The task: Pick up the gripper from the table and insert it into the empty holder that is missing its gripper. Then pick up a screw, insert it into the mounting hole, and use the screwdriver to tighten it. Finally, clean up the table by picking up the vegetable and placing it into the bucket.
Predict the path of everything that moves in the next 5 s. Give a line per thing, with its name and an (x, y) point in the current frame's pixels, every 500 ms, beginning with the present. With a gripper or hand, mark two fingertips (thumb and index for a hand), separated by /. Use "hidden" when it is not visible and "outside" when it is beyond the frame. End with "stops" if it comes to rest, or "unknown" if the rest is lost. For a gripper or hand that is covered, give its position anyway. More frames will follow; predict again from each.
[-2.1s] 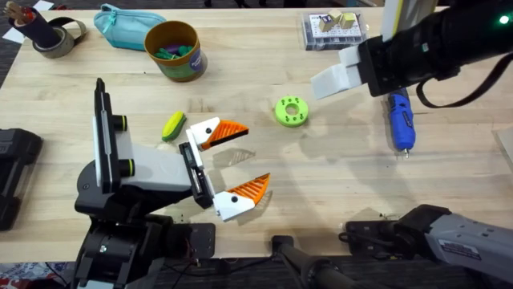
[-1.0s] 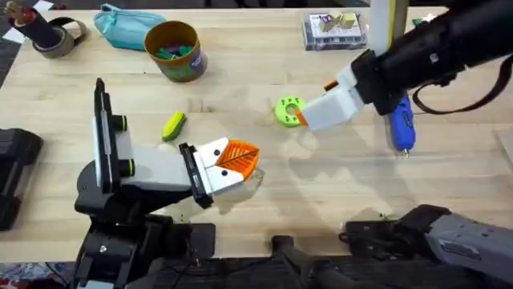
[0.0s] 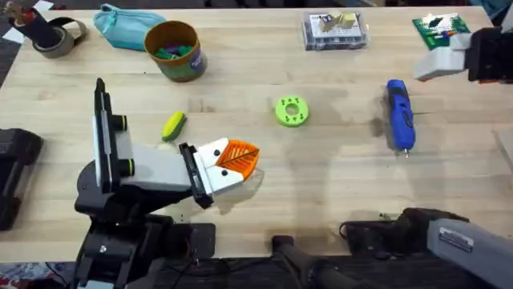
blue electric screwdriver: (401, 116) (401, 116) (401, 116) (402, 117) (404, 117) (420, 59) hidden hidden hidden (219, 7) (208, 15)
robot's right gripper: (422, 77)/(478, 78) (391, 91)/(432, 94) (376, 98)/(410, 102) (386, 106)/(411, 109) (401, 109)/(401, 109) (418, 45)/(418, 45) outside outside outside outside outside

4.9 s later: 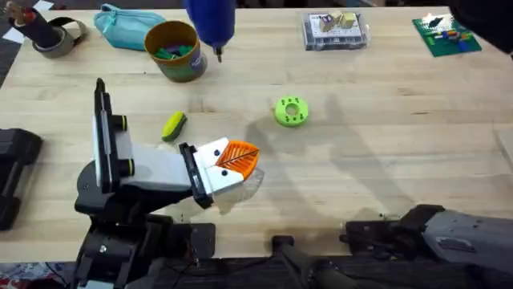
blue electric screwdriver: (211, 13) (198, 24) (194, 34) (194, 41) (193, 50) (189, 61) (186, 63) (181, 67) (181, 70) (183, 73) (181, 74)
robot's right gripper: outside outside outside outside (150, 11)/(150, 11) (160, 51)/(160, 51) (158, 55)/(158, 55) (156, 65)/(156, 65) (159, 69)/(159, 69) (163, 76)/(163, 76) (160, 77)/(160, 77)

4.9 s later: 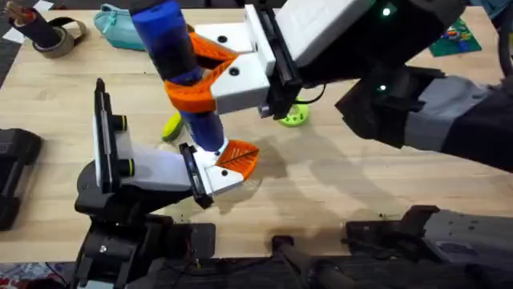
blue electric screwdriver: (180, 74) (183, 76) (183, 77) (188, 76) (194, 75) (200, 74) (198, 79) (196, 74) (196, 27) (190, 32) (168, 41)
robot's right gripper: (160, 78)/(160, 78) (163, 80)/(163, 80) (164, 82)/(164, 82) (168, 93)/(168, 93) (173, 96)/(173, 96) (181, 79)/(181, 79) (178, 90)/(178, 90) (176, 95)/(176, 95) outside outside (102, 5)/(102, 5)

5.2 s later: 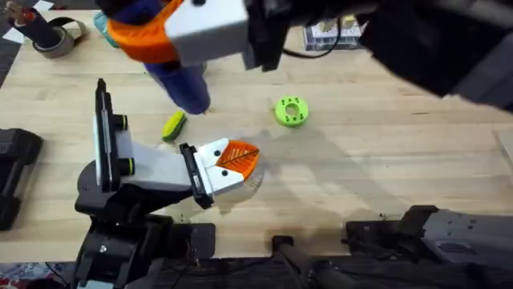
blue electric screwdriver: (159, 44) (156, 53) (167, 60) (173, 69) (174, 76) (176, 79) stops
robot's right gripper: (104, 16)/(104, 16) (124, 48)/(124, 48) (143, 64)/(143, 64) (153, 79)/(153, 79) (155, 88)/(155, 88) (157, 90)/(157, 90) (158, 91)/(158, 91) stops

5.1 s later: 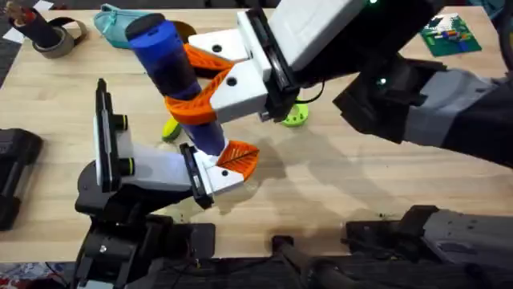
blue electric screwdriver: (178, 82) (219, 62) (259, 42) (301, 33) (345, 67) (361, 82) (359, 84) (356, 87) stops
robot's left gripper: (259, 152)/(259, 152) (259, 152)/(259, 152) (259, 152)/(259, 152) (259, 152)/(259, 152) (258, 151)/(258, 151) (257, 147)/(257, 147) (246, 129)/(268, 167) (229, 103)/(261, 139) (183, 91)/(228, 107) (156, 104)/(196, 110) (158, 109)/(196, 114)
robot's right gripper: (160, 94)/(160, 94) (157, 74)/(157, 74) outside (299, 12)/(299, 12) (343, 64)/(343, 64) (341, 88)/(341, 88) (342, 95)/(350, 64) (366, 27)/outside (413, 46)/(476, 46) (402, 100)/(460, 100) (402, 101)/(460, 101)

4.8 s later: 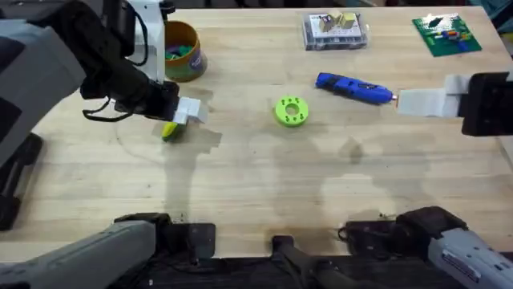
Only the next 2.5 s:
blue electric screwdriver: (355, 88) (355, 88) (355, 88) (354, 89) (334, 120) (366, 273)
hand on the right: outside outside (350, 92)/(365, 79) (342, 95)/(363, 79) (323, 128)/(346, 120) outside

